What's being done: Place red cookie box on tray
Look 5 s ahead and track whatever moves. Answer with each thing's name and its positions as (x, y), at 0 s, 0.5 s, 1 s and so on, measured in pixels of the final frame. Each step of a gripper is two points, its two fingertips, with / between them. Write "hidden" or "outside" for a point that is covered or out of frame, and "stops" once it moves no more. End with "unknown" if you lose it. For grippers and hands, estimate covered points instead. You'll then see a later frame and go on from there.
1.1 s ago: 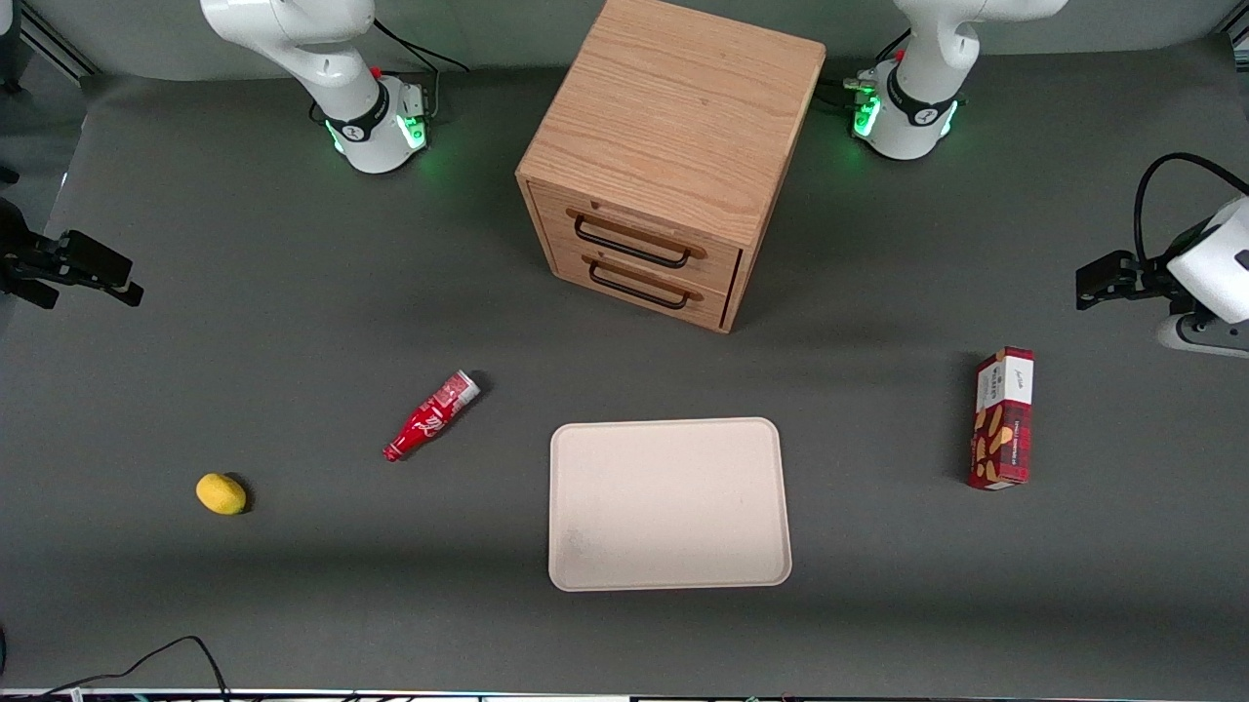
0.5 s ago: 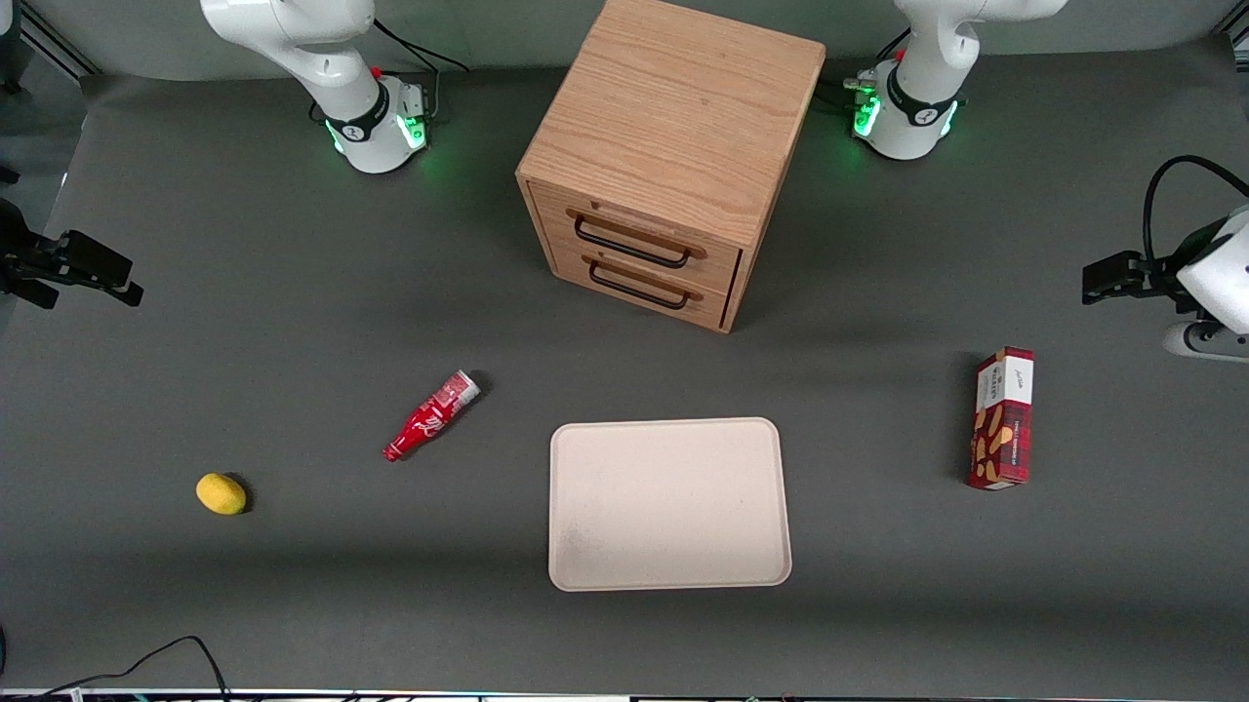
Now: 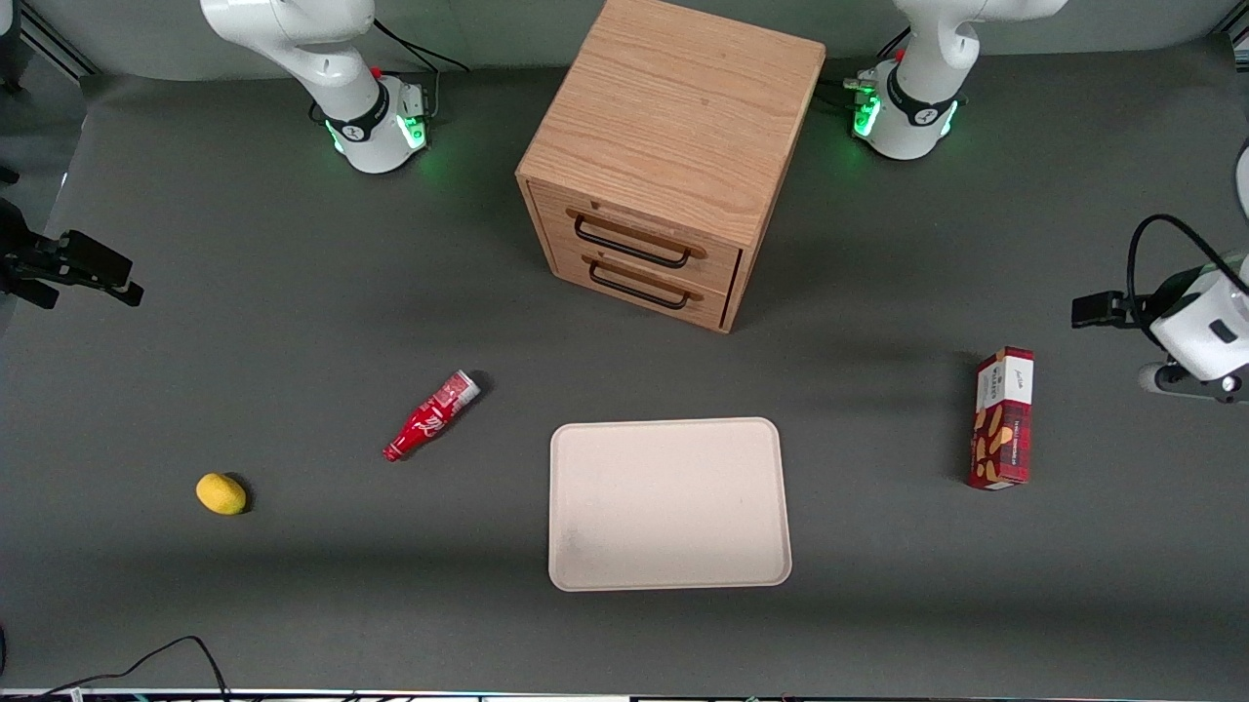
red cookie box: (1001, 419) (1001, 419) (1001, 419) (1001, 419) (1002, 418) (1014, 398) (1032, 374) (1096, 315) (933, 380) (809, 444) (767, 487)
gripper: (1076, 321)/(1155, 329) (1029, 374)/(1097, 389) (992, 400)/(1052, 416) (979, 410)/(1035, 425) (984, 413)/(1027, 425) (994, 416)/(1013, 422) (1030, 371)/(1051, 378) (1091, 314)/(1117, 321) (916, 369)/(941, 371) (792, 454)/(814, 453) (755, 491)/(775, 491)

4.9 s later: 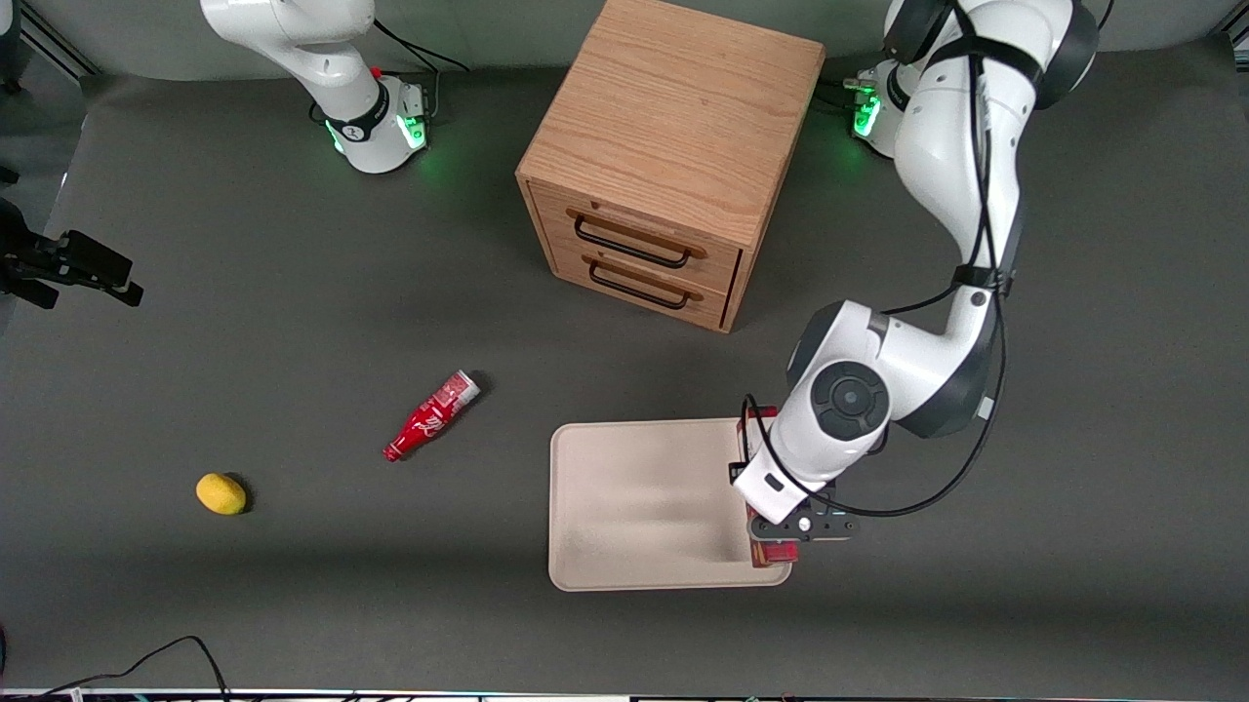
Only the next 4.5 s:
gripper: (757, 489)/(777, 489) (748, 496)/(767, 495) (744, 498)/(770, 497) (731, 498)/(788, 497) (740, 483)/(800, 481) (831, 419)/(904, 422) (962, 368)/(1041, 375) (1065, 302)/(1147, 311) (1097, 281)/(1186, 290) unknown

